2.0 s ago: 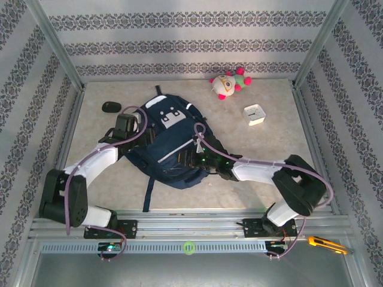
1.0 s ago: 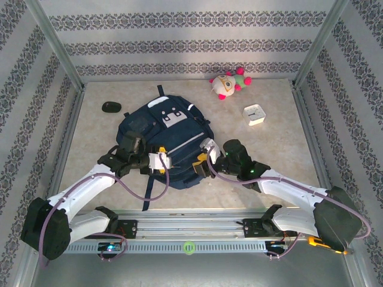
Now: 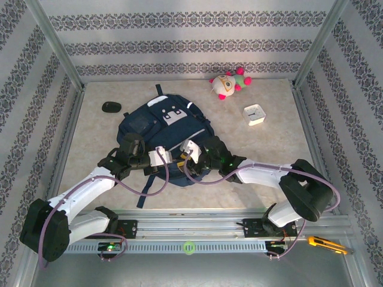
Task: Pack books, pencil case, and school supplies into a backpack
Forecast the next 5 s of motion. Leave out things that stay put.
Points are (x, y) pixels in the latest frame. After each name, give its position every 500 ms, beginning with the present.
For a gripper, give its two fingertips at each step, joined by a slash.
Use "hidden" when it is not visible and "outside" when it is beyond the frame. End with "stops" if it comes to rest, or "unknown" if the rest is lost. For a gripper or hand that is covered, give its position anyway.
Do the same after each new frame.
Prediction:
navy blue backpack: (166, 139) (166, 139) (166, 141) (166, 143) (165, 145) (164, 147) (162, 148) (162, 149) (160, 150) (156, 149) (160, 147)
left gripper: (177, 159)/(178, 163) (176, 157)/(177, 161) (177, 157)/(179, 162) (179, 157)/(180, 162) (180, 157)/(182, 162) (183, 158)/(184, 163) (186, 159)/(186, 164) (191, 154)/(192, 159) (188, 160)/(189, 165) (182, 162)/(183, 167) (153, 134)/(152, 146)
right gripper: (180, 170)/(178, 163) (178, 167)/(176, 160) (181, 168)/(179, 161) (185, 170)/(182, 162) (188, 171)/(185, 163) (190, 170)/(187, 162) (192, 169)/(189, 161) (193, 169)/(190, 161) (194, 164)/(191, 155) (190, 157)/(189, 148) (187, 142)/(186, 129)

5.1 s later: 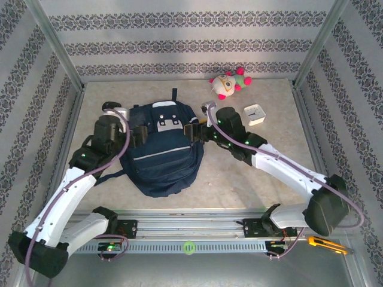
navy blue backpack: (160, 147) (160, 147) (159, 146) (159, 146) (160, 146) (173, 145) (189, 145) (195, 145) stops
left gripper: (147, 128)/(145, 142) (146, 139)/(147, 151) (146, 150)/(149, 160) (132, 130)/(138, 141) (133, 131)/(138, 141) (148, 130)/(152, 139) (165, 126)/(169, 136) (143, 120)/(159, 126) (104, 131)/(139, 130) (105, 139)/(137, 139) (102, 135)/(134, 133)
right gripper: (186, 139)/(185, 126) (184, 151)/(183, 138) (182, 163)/(181, 150) (188, 134)/(187, 121) (185, 136)/(185, 124) (197, 138)/(197, 127) (213, 139)/(214, 128) (232, 132)/(233, 119) (248, 137)/(249, 125) (245, 147)/(245, 136) (242, 145)/(243, 134)

